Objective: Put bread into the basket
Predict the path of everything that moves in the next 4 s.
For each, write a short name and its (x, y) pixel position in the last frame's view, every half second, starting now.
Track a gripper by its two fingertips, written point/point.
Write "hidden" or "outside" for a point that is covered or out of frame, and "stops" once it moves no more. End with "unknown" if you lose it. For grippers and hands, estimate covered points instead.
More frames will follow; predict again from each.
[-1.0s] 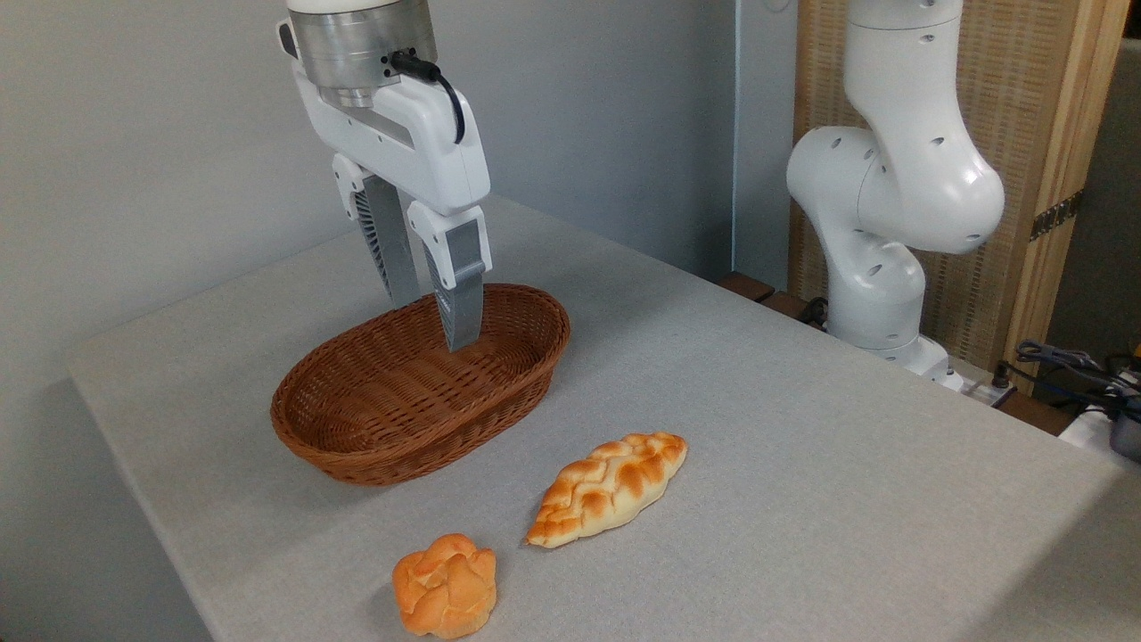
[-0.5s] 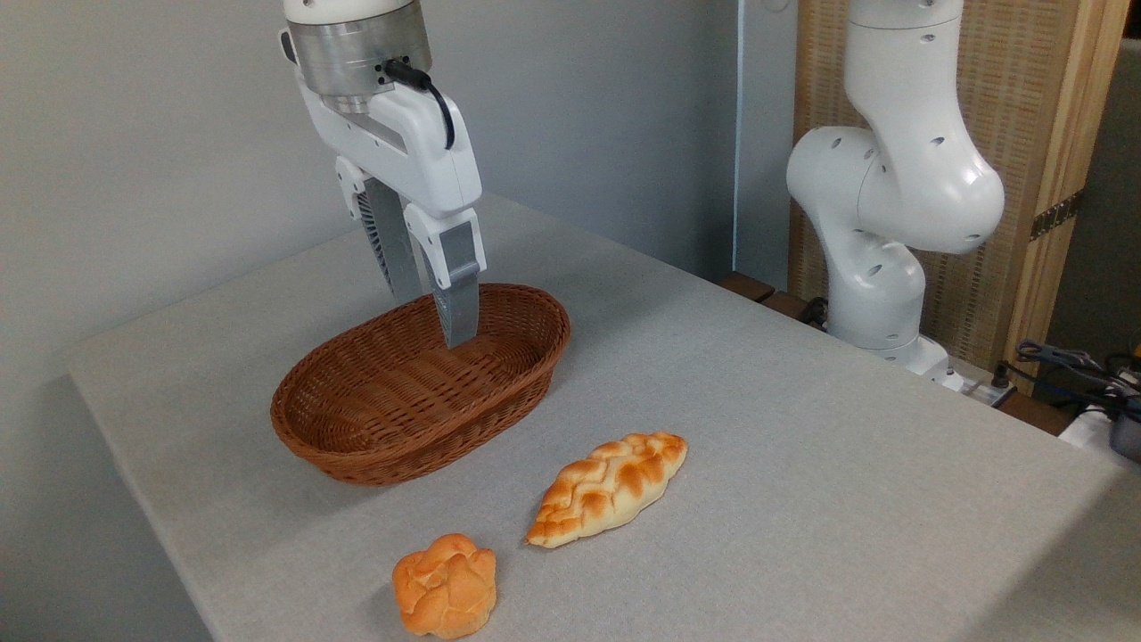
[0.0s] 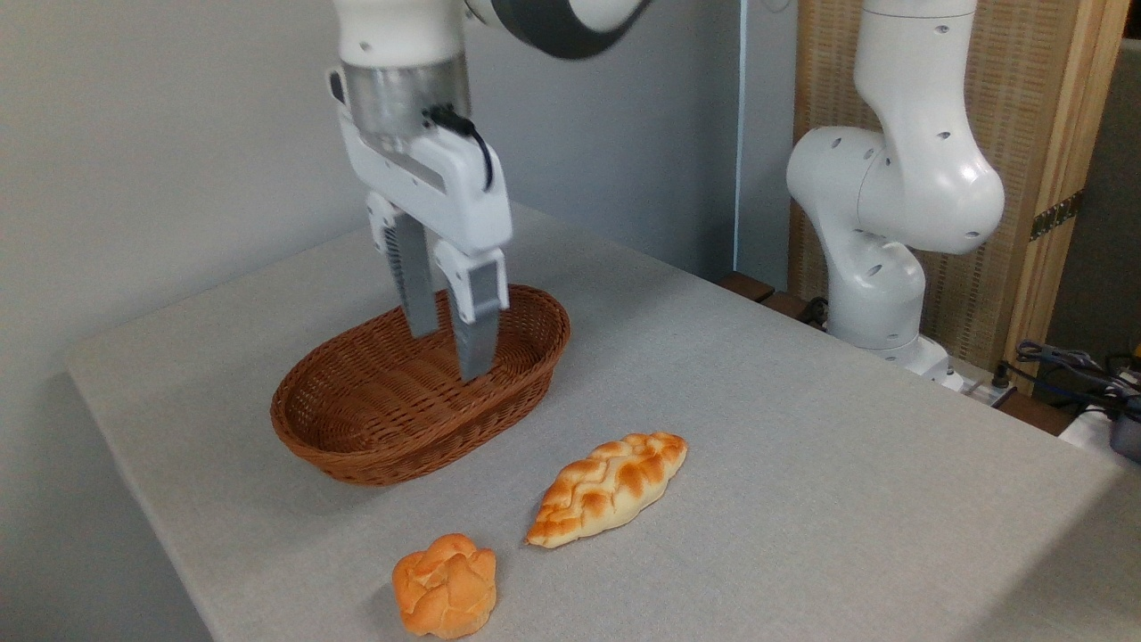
long braided bread: (608, 489) (608, 489) (608, 489) (606, 489) (599, 464) (523, 373) (417, 333) (387, 351) (410, 394)
robot gripper: (424, 333)/(476, 376) (548, 406)/(605, 454) (584, 454)/(640, 500) (589, 468)/(639, 513) (587, 445)/(627, 482) (515, 354)/(550, 386) (408, 319)/(439, 346) (382, 337)/(412, 366) (390, 332)/(430, 373)

